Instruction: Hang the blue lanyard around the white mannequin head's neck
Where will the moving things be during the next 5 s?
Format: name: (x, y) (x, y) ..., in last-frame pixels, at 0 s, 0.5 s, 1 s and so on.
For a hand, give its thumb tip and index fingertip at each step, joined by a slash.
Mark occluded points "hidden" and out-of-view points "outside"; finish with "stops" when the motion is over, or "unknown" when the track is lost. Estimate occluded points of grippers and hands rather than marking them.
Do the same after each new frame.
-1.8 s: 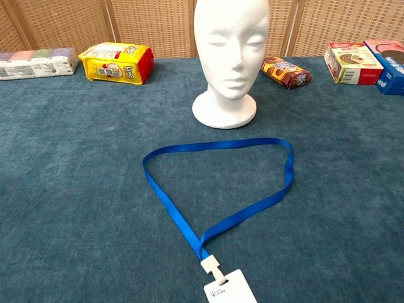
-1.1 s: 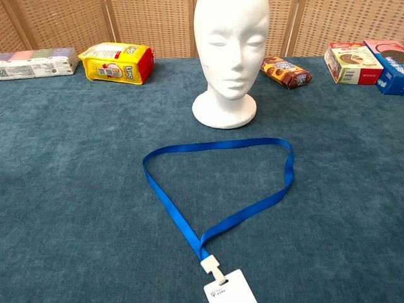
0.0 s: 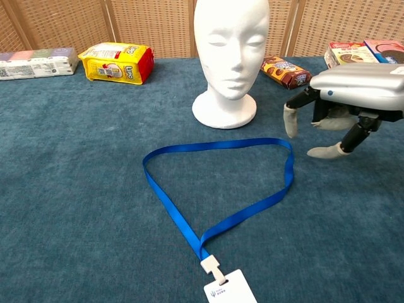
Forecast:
right robot hand: (309, 153)/(292, 136) (304, 155)/(287, 138) (298, 160)/(282, 146) (295, 167)/(279, 154) (294, 168)/(279, 156) (295, 168)/(280, 157) (298, 169)/(285, 158) (299, 169)/(285, 158) (304, 170)/(290, 160) (303, 168)/(292, 159) (298, 166)/(290, 157)

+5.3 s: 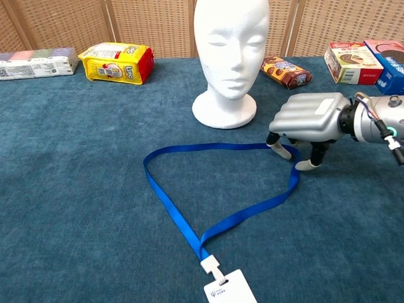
left robot hand: outside outside outside outside outside outside outside outside (0, 133)/(29, 106) (41, 152)/(78, 126) (84, 171)/(119, 154)
right robot hand: (297, 167)/(289, 158) (298, 167)/(292, 159) (303, 166)/(297, 158) (307, 168)/(301, 161) (307, 169)/(300, 162) (305, 169)/(299, 162) (303, 166)/(300, 162) (302, 165)/(299, 161) stops

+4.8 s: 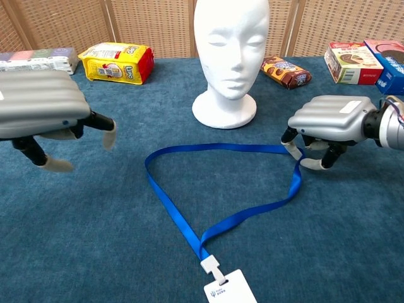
blue lanyard with badge: (224, 213) (225, 213) (225, 213) (226, 213) (226, 213) (226, 213) (227, 213) (227, 213) (226, 213) (223, 210) (210, 195)
left robot hand: (71, 168)/(108, 148) (109, 177)/(138, 165) (130, 183)/(148, 174) (142, 185)/(159, 177) (148, 187)/(165, 180) (149, 193)/(165, 184) (153, 189)/(165, 184) (156, 188)/(161, 185) (154, 184)/(160, 181) (148, 169)/(154, 165) (135, 135)/(141, 131)
right robot hand: (302, 162)/(299, 158) (304, 164)/(301, 158) (305, 164)/(302, 159) (306, 164)/(304, 159) (307, 165)/(304, 160) (307, 166)/(305, 161) (308, 167)/(305, 162) (308, 167)/(306, 162) (307, 164)/(304, 159) (305, 155)/(302, 150) (304, 130)/(300, 125)

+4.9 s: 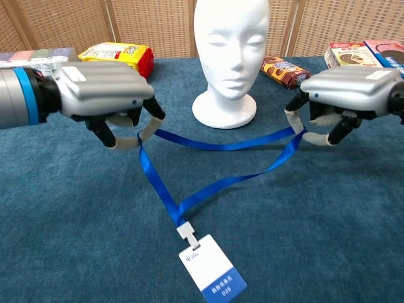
blue lanyard with badge: (213, 202) (192, 145) (184, 88) (177, 45) (168, 38) (163, 45) (157, 36) (168, 35) (170, 36) (176, 36) (184, 39)
left robot hand: (137, 143)/(142, 138) (126, 95)/(133, 91) outside outside outside outside outside outside outside outside outside
right robot hand: (304, 136)/(300, 131) (304, 97)/(299, 92) outside outside outside outside outside outside outside outside outside

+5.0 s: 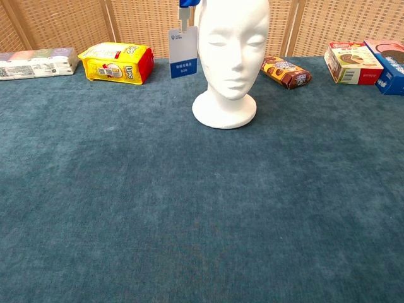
blue lanyard with badge: (184, 39) (190, 40) (194, 39) (192, 39) (187, 39) (184, 51) (191, 52) (213, 72) (233, 81) (244, 102) (246, 125)

